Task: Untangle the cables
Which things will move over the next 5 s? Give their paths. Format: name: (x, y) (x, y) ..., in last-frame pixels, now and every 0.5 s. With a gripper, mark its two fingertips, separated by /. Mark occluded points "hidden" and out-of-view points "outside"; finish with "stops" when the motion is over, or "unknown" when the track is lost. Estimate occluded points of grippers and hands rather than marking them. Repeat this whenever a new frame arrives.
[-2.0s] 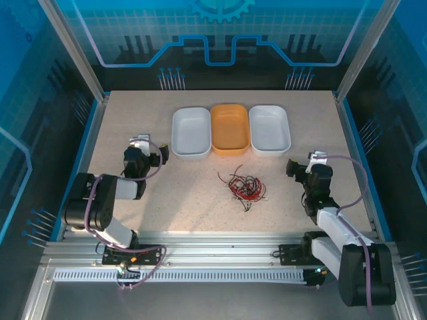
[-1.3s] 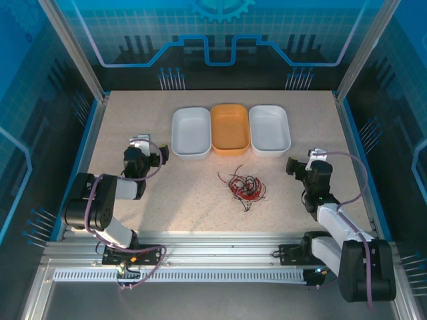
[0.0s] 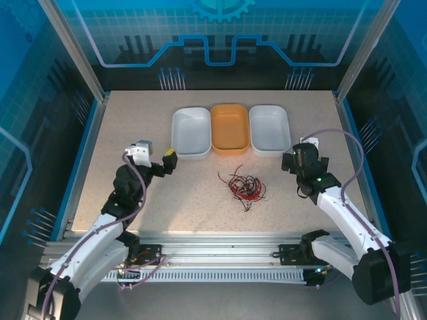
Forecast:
tangled cable bundle: (246, 187) (246, 187) (246, 187) (246, 188) (246, 189) (237, 188) (227, 188) (226, 188) (223, 187) stops
short red cable: (243, 181) (243, 181) (243, 181) (243, 182) (243, 183) (236, 182) (227, 183) (227, 182) stops
long red cable: (248, 190) (248, 190) (248, 190) (248, 191) (248, 191) (239, 191) (229, 191) (227, 190) (224, 190) stops
black cable: (244, 193) (244, 193) (244, 193) (244, 194) (244, 195) (233, 195) (221, 194) (220, 194) (217, 193) stops
robot's left gripper: (147, 145)/(171, 149) (198, 159)/(219, 170) (209, 167)/(230, 175) (208, 177)/(229, 182) (222, 186)/(237, 188) (220, 186)/(220, 186) (206, 182)/(206, 182) (206, 180)/(209, 181) (203, 183)/(214, 184) stops
robot's right gripper: (291, 157)/(317, 161) (277, 174)/(304, 175) (266, 179)/(292, 177) (256, 184)/(281, 179) (261, 184)/(274, 184) (255, 184)/(265, 185) (248, 179)/(253, 180) (241, 185)/(245, 185) (233, 187)/(237, 188) (231, 185)/(236, 186) (230, 185)/(234, 186)

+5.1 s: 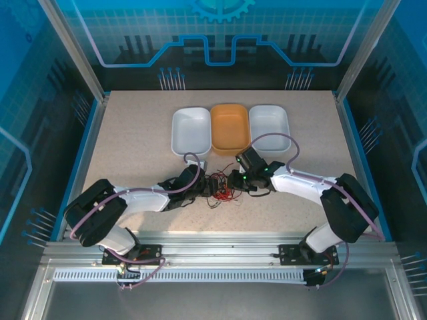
tangled cable bundle: (222, 187) (223, 187) (228, 184) (238, 185) stops
short red cable: (224, 181) (225, 181) (231, 177) (238, 170) (242, 140) (253, 117) (267, 114) (266, 122) (265, 136) (265, 140) (265, 140)
long red cable: (223, 190) (224, 189) (229, 186) (240, 187) stops
robot's left gripper: (206, 184)/(215, 184) (206, 184)/(213, 184) (198, 184)/(202, 184) (197, 184)/(209, 183) (195, 178)/(216, 177) (187, 176)/(208, 174) (183, 177)/(204, 175) (183, 177)/(204, 175) (183, 178)/(204, 176) stops
robot's right gripper: (229, 185)/(233, 186) (230, 186)/(230, 186) (248, 172)/(248, 172) (248, 157)/(248, 157) (248, 130)/(248, 130) (266, 102)/(266, 102) (280, 89)/(280, 89) (278, 110)/(278, 110) (267, 135)/(267, 135) (266, 143)/(270, 143) (272, 133)/(281, 134)

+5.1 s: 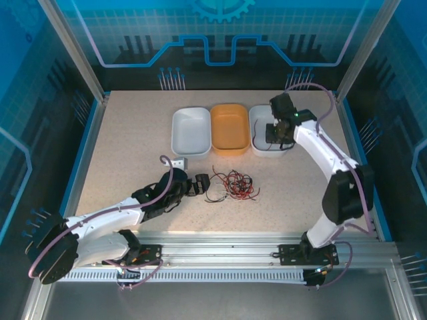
tangled cable bundle: (238, 185) (238, 185) (238, 185) (238, 185) (238, 185) (240, 185) (240, 185) (236, 183) (232, 182) (227, 183) (246, 201)
long red cable: (240, 187) (240, 187) (240, 187) (240, 187) (241, 186) (242, 186) (244, 183) (241, 179) (238, 174) (234, 172) (246, 185)
robot's left gripper: (184, 180)/(205, 178) (202, 176)/(223, 176) (216, 179)/(237, 180) (219, 180)/(239, 180) (219, 181)/(239, 181) (221, 183)/(239, 184) (223, 184)/(237, 184) (214, 187)/(223, 186) (209, 183)/(215, 182) (200, 182)/(204, 181) (194, 180)/(200, 178)
robot's right gripper: (271, 139)/(279, 139) (263, 180)/(270, 180) (256, 191)/(263, 192) (248, 189)/(256, 189) (250, 186)/(250, 186) (253, 176)/(253, 176) (252, 167)/(252, 167) (256, 155)/(256, 155) (257, 148)/(257, 148) (250, 139)/(250, 139) (251, 135)/(251, 135)

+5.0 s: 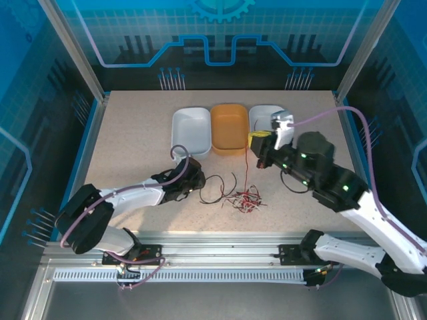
tangled cable bundle: (246, 201) (244, 201) (242, 181) (242, 181) (239, 180) (222, 175) (212, 175) stops
long red cable: (246, 185) (244, 185) (244, 170) (243, 169) (243, 166) (239, 155) (248, 147) (258, 134) (271, 121) (315, 111) (303, 95)
black cable: (210, 189) (209, 190) (209, 191) (209, 191) (208, 191) (202, 190) (191, 189) (189, 188) stops
robot's left gripper: (194, 180)/(200, 178) (204, 176)/(220, 180) (223, 181)/(240, 193) (224, 182)/(242, 186) (226, 183)/(234, 183) (207, 177)/(210, 177) (198, 176)/(202, 176) (197, 179)/(201, 178) (197, 180)/(203, 179) (196, 181)/(202, 180) (193, 184)/(209, 181)
robot's right gripper: (251, 135)/(251, 135) (249, 138)/(249, 138) (255, 127)/(255, 127) (254, 137)/(254, 137) (257, 133)/(257, 133) (283, 125)/(283, 125) (308, 112)/(308, 112) (332, 88)/(332, 88) (350, 56)/(350, 56) (394, 30)/(394, 30) (347, 18)/(347, 18)

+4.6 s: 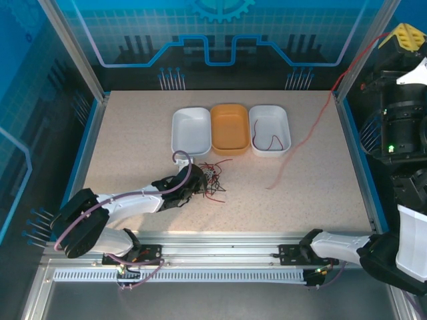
long red cable: (325, 109) (297, 92) (263, 93) (291, 107) (286, 112) (279, 116) (273, 122) (271, 130) (269, 136) stops
robot's left gripper: (196, 181)/(202, 180) (192, 184)/(212, 180) (191, 179)/(211, 175) (188, 180)/(209, 176) (188, 181)/(209, 177) (187, 182)/(208, 177) (185, 183)/(207, 179) stops
robot's right gripper: (398, 28)/(398, 28) (334, 18)/(334, 18) outside outside (311, 17)/(311, 17) (287, 48)/(287, 48) (279, 88)/(279, 88) (295, 114)/(295, 114) (293, 133)/(293, 133) (288, 121)/(288, 121) (276, 129)/(276, 129)

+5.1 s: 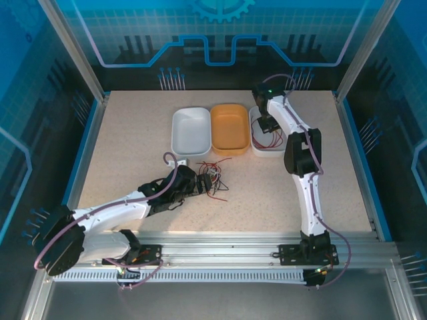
robot's left gripper: (185, 185)/(206, 180) (185, 185)/(206, 180) (185, 185)/(206, 180) (185, 185)/(207, 180) (186, 185)/(207, 180) (186, 185)/(207, 180) (186, 185)/(208, 181) (186, 185)/(208, 181) (186, 185)/(208, 181) (186, 185)/(207, 181) (183, 175)/(196, 169)
robot's right gripper: (275, 131)/(275, 130) (270, 127)/(277, 124) (276, 125)/(285, 123) (263, 163)/(273, 164) (260, 162)/(268, 164) (266, 160)/(266, 160) (273, 139)/(273, 139) (277, 142)/(277, 142) (276, 145)/(282, 145) (272, 140)/(279, 141) (244, 164)/(262, 163)

